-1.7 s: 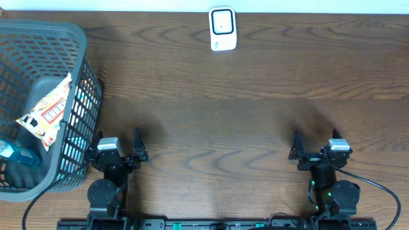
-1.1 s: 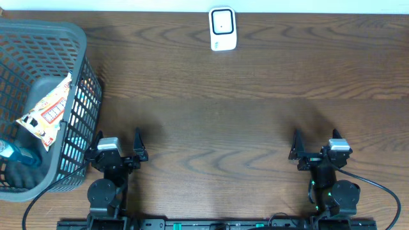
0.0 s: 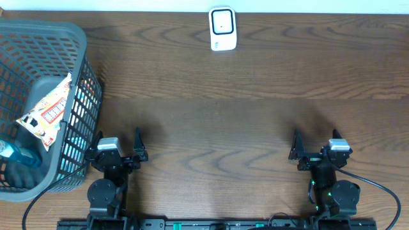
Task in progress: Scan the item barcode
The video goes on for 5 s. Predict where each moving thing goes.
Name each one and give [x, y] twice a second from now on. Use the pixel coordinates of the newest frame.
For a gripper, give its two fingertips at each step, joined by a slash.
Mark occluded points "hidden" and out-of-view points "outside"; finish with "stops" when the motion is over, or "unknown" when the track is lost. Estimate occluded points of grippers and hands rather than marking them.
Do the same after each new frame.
robot's left gripper: [102, 131]/[137, 129] [118, 127]/[152, 133] [118, 115]/[154, 123] [132, 111]/[166, 124] [54, 93]/[99, 77] outside/[4, 100] outside outside/[0, 132] outside/[14, 129] [2, 163]/[23, 133] [2, 162]/[22, 132]

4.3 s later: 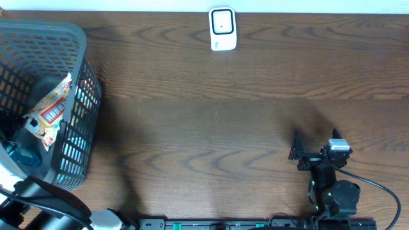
teal mouthwash bottle: [17, 153] [17, 153] [17, 153] [17, 151] [16, 140] [21, 102] [59, 61] [175, 79] [226, 106] [231, 112] [217, 107]
robot's left gripper: outside/[16, 129] [1, 162]/[22, 132] [1, 161]/[21, 131] [7, 151]/[14, 141] [8, 148]/[15, 137] outside [53, 73]/[59, 64] [175, 81]/[185, 79] [222, 109]/[232, 108] [230, 111]/[240, 114] [211, 98]/[220, 104]

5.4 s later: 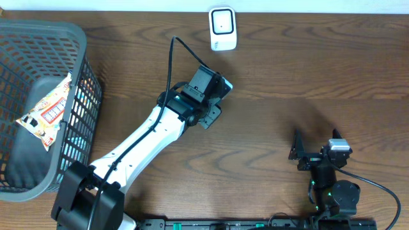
teal mouthwash bottle: hidden [213, 111] [219, 116] stops
robot's left gripper: [205, 102]/[213, 109] [210, 105]/[217, 114] [215, 108]/[222, 116] [212, 103]/[228, 125] [209, 88]/[228, 115] [139, 65]/[177, 80] outside/[19, 60] [24, 105]/[41, 73] [56, 123]/[54, 94] [62, 117]/[62, 109] [53, 114]/[53, 113]

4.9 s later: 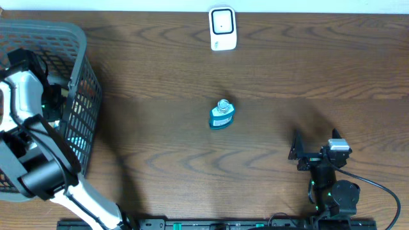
teal mouthwash bottle: [222, 115] [222, 115] [222, 115] [222, 115] [222, 115] hidden hidden hidden hidden [210, 118] [210, 118]
yellow and white snack bag: [49, 113] [71, 91] [93, 70] [198, 73] [271, 81] [267, 104] [257, 107] [251, 109] stops
robot's left gripper: [57, 115]/[57, 113] [8, 94]/[8, 93] [82, 70]/[82, 69] [196, 76]/[197, 76] [268, 82]/[269, 83] [266, 103]/[267, 104] [250, 104]/[251, 104] [242, 100]/[255, 106] [239, 78]/[265, 89] [114, 51]/[160, 50] outside/[6, 79]

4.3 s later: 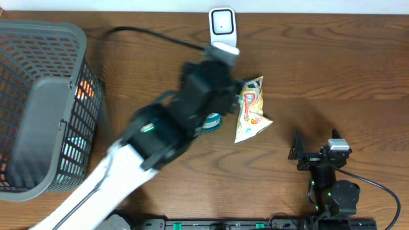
light teal wipes packet: [73, 152] [73, 152] [73, 152] [73, 152] [73, 152] hidden hidden hidden hidden [157, 127] [192, 136]
robot's left gripper: [200, 63]/[234, 77] outside/[29, 60] [18, 126]/[34, 92] [60, 145]/[72, 117] [59, 156]/[71, 130] [68, 155]/[69, 152] [56, 142]/[57, 140] [1, 100]/[1, 98] [71, 93]/[72, 91] [168, 108]/[170, 107] [211, 124]/[213, 124]

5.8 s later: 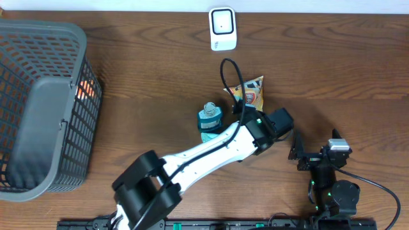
small orange packet: [84, 91] [84, 91] [84, 91] [84, 91] [84, 91] [84, 91] [84, 91] [84, 89] [69, 83] [44, 72] [61, 63]
robot's left gripper: [232, 140]/[234, 140] [220, 137]/[238, 141] [163, 113]/[203, 106] outside/[11, 71] [19, 106]/[38, 76] [56, 107]/[77, 92] [68, 97]/[91, 88] [69, 95]/[84, 91] [74, 91]/[76, 90] [19, 82]/[21, 80] [81, 74]/[84, 73]

